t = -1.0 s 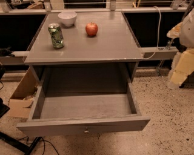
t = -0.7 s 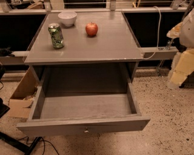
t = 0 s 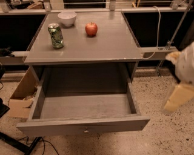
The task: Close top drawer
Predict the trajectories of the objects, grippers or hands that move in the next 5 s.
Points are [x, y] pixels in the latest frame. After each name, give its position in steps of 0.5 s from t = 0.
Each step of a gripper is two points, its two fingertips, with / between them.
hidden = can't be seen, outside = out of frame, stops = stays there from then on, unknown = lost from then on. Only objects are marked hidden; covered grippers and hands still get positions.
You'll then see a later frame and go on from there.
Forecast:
grey wooden top drawer: [85, 97] [85, 97] [85, 97] [85, 97] [85, 97] [85, 97] [85, 97] [85, 96] [85, 93] [85, 89] [85, 85]
robot gripper with yellow fingers: [166, 57]/[165, 112] [158, 82]/[154, 132] [146, 104]/[142, 143] [142, 114]/[140, 135] [138, 124]/[138, 128] [133, 128]/[133, 131] [128, 131]/[127, 134] [124, 131]/[123, 135] [122, 127]/[122, 130] [121, 122]/[120, 125] [119, 114]/[118, 117]

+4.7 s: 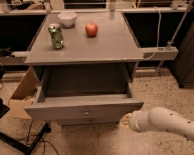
grey wooden top drawer: [85, 87] [85, 84] [85, 81] [86, 77] [85, 75] [86, 74] [86, 73] stops
robot gripper with yellow fingers: [120, 121]/[120, 124] [118, 111]/[118, 114] [116, 101]/[115, 104] [114, 95]/[114, 97] [112, 90]/[112, 92] [112, 88]/[111, 90] [111, 86]/[111, 89] [111, 86]/[110, 88] [111, 85]/[110, 88] [111, 84]/[110, 91] [112, 82]/[110, 101]

